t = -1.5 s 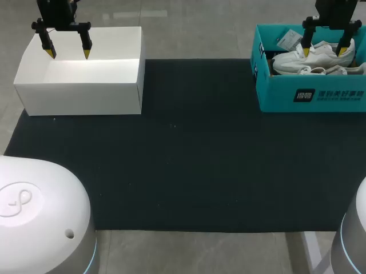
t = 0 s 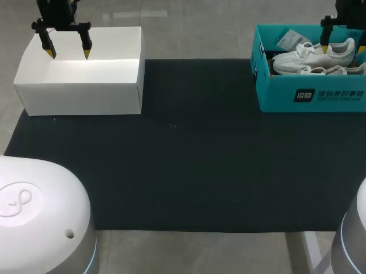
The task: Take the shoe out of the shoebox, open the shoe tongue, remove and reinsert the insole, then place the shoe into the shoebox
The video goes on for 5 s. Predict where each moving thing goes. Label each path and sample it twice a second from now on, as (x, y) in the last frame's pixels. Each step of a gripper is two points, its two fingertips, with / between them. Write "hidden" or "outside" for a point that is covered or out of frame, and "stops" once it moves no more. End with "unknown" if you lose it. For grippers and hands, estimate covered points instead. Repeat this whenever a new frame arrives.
white sneaker: (327, 79) (327, 79) (327, 79) (327, 79) (327, 79) (329, 76) (335, 65) (339, 46) (335, 38) (335, 39) (313, 45)
right gripper: (325, 54)/(358, 54) (334, 62)/(361, 63) (343, 71)/(364, 71) (351, 76)/(365, 76) (358, 78)/(365, 78) (364, 74)/(365, 75) (365, 56)/(365, 57) (365, 29)/(365, 30) (365, 18)/(365, 19) (365, 18)/(365, 20) (354, 28)/(358, 29)

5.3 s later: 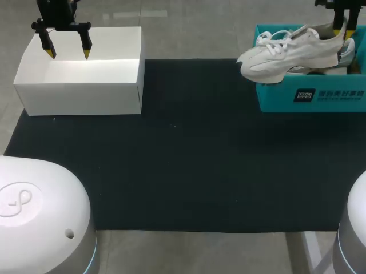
white sneaker: (292, 54) (247, 82) (203, 111) (203, 113) (203, 114) (204, 117) (207, 123) (209, 123) (206, 135) (206, 151) (208, 157)
right gripper: (336, 37)/(346, 39) (293, 64)/(303, 68) (250, 92)/(260, 96) (251, 97)/(260, 101) (252, 102)/(261, 107) (253, 107)/(262, 113) (256, 112)/(265, 119) (256, 111)/(264, 116) (252, 124)/(260, 130) (251, 141)/(259, 146) (253, 149)/(260, 154)

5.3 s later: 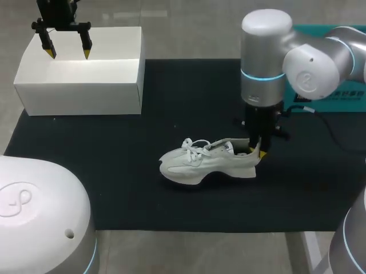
right gripper: (254, 153)/(261, 159) (256, 151)/(264, 157) (259, 150)/(266, 156) (255, 151)/(263, 157) (247, 141)/(269, 152) (244, 128)/(276, 141) (245, 118)/(277, 129) (245, 107)/(279, 118) (236, 99)/(272, 92) (246, 114)/(274, 96) (253, 121)/(268, 95)

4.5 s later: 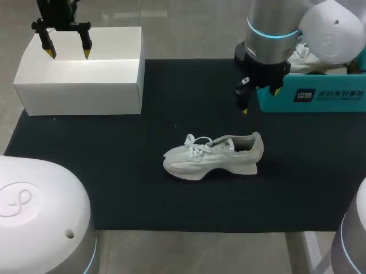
right gripper: (246, 114)/(274, 96) (253, 121)/(268, 95) (262, 129)/(266, 98) (273, 133)/(269, 103) (278, 134)/(272, 106) (275, 142)/(272, 115) (266, 151)/(265, 125) (254, 159)/(256, 133) (247, 165)/(248, 140) (244, 166)/(245, 144) (244, 166)/(245, 144)

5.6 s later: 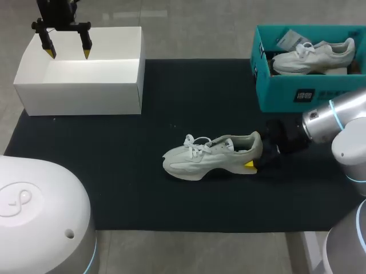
left gripper: (54, 59)/(87, 59) (54, 59)/(87, 59) (74, 78)/(109, 78) (99, 96)/(136, 97) (143, 113)/(179, 116) (182, 127)/(217, 130) (206, 140)/(240, 142) (201, 142)/(233, 147) (200, 144)/(223, 146) (200, 146)/(212, 146) (207, 139)/(209, 139)

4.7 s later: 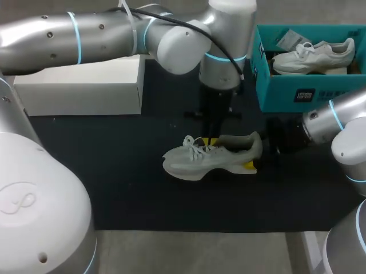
left gripper: (207, 146)/(210, 146) (206, 135)/(209, 135) (187, 134)/(189, 133) (178, 145)/(180, 144) (169, 156)/(172, 156) (172, 143)/(193, 144) (172, 118)/(202, 129) (183, 105)/(201, 126) (195, 110)/(198, 132) (197, 116)/(199, 133) (200, 123)/(202, 134)

